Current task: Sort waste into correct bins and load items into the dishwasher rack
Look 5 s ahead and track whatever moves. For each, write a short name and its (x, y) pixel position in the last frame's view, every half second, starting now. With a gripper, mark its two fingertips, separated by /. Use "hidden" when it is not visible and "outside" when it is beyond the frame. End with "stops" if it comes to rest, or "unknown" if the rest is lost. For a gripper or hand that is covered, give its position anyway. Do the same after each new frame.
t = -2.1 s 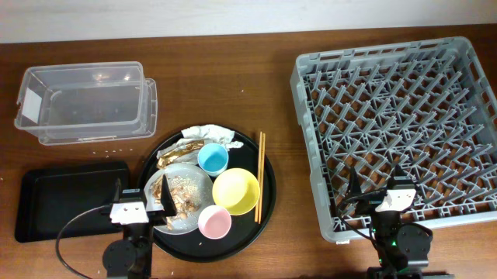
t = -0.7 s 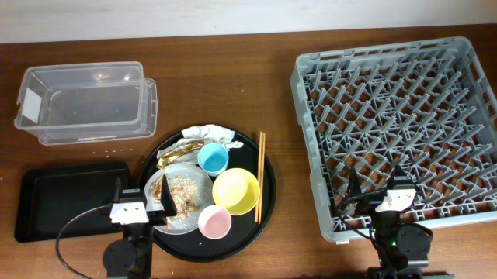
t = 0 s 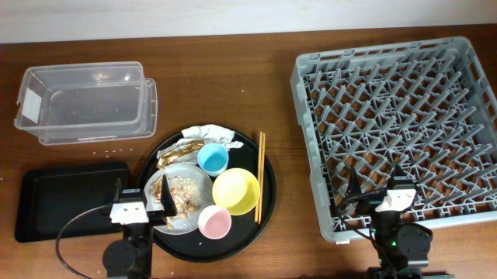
robot's left gripper: (120, 180)/(163, 176) (120, 180)/(163, 176) (185, 183)/(215, 205) (192, 183)/(220, 212) (188, 187)/(216, 207) (175, 182)/(206, 196) (172, 176)/(203, 191) (172, 173)/(205, 195) (143, 172)/(183, 172) (166, 168)/(200, 166) (123, 166)/(166, 154)

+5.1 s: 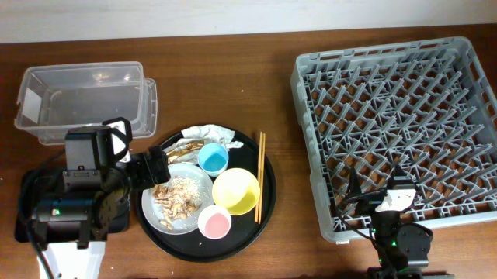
robot's left gripper: (122, 167)/(165, 156) (119, 167)/(162, 155) (125, 162)/(166, 150) (122, 161)/(163, 149) (121, 160)/(162, 148) (119, 144)/(160, 132) (146, 142)/(173, 137) (156, 138)/(180, 139) (159, 137)/(180, 142) (173, 143)/(194, 152) (166, 143)/(183, 150)

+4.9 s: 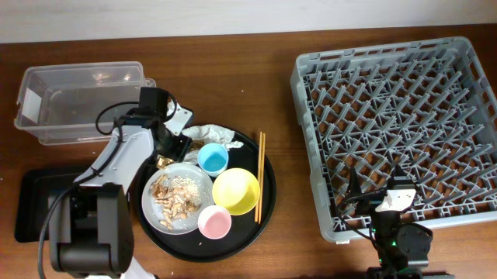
gold foil wrapper: (180, 153) (180, 153) (180, 153) (179, 155) (175, 124) (141, 108) (113, 98) (111, 108) (107, 111) stops
robot's left gripper: (167, 142)/(186, 151) (167, 146)/(181, 152) (169, 150)/(179, 154) (174, 155)/(174, 155) (167, 128)/(167, 128) (120, 86)/(120, 86) (89, 101)/(106, 74) (126, 81)/(149, 65) (157, 113)/(184, 109) (168, 134)/(191, 132) (169, 144)/(192, 144)

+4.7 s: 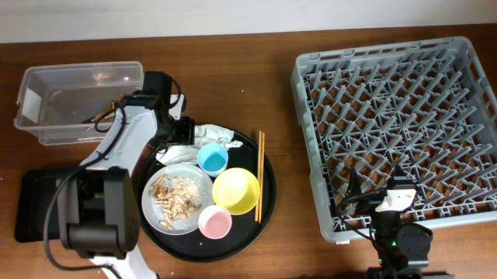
gold foil wrapper: (107, 111) (107, 111) (107, 111) (107, 111) (107, 111) (107, 111) (107, 111) hidden (110, 101) stops
large white napkin: (191, 143) (190, 143) (189, 143) (171, 119) (148, 89) (130, 81) (121, 106) (110, 114) (104, 113) stops
small crumpled white tissue: (221, 139) (220, 139) (218, 138) (206, 135) (205, 133) (205, 133) (205, 133) (205, 133) (205, 133) stops
robot's left gripper: (171, 139)/(194, 139) (169, 144)/(188, 144) (178, 151)/(178, 151) (171, 138)/(171, 138) (149, 98)/(149, 98) (103, 87)/(103, 87) (81, 103)/(109, 85) (156, 103)/(183, 95) (192, 135)/(211, 130) (183, 136)/(202, 132) (193, 142)/(202, 139)

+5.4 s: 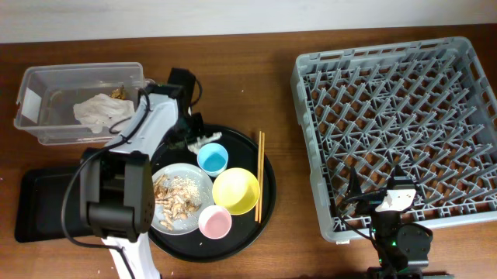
small crumpled white tissue: (201, 138) (145, 85) (120, 92) (110, 104) stops
robot's left gripper: (193, 143)/(193, 143) (131, 79)/(131, 79) (48, 96)/(77, 77) (79, 110)/(107, 90) (75, 144)/(108, 120) (68, 165)/(106, 134) (70, 169)/(108, 138) stops
robot's right gripper: (354, 168)/(396, 167) (354, 168)/(396, 167) (354, 168)/(396, 167) (354, 168)/(396, 167) (354, 168)/(396, 167) (354, 168)/(396, 167) (354, 168)/(396, 167) (354, 168)/(396, 167) (320, 187)/(338, 178) (338, 193)/(332, 178) (319, 170)/(336, 167)

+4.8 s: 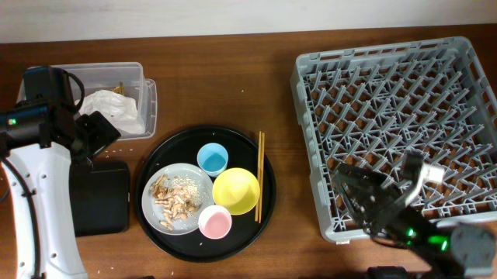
pink cup: (214, 222) (214, 222) (214, 222) hidden hidden (214, 222) (214, 222) (254, 193) (303, 156) (353, 120) (363, 118)
robot's right gripper: (334, 172)/(341, 164) (278, 199)/(306, 182) (195, 222)/(233, 199) (178, 234)/(215, 211) (177, 242)/(206, 225) (190, 238)/(203, 230) (196, 235)/(205, 229) (203, 232)/(203, 232) (224, 193)/(224, 192) (344, 114)/(344, 114) (363, 109)/(363, 109)

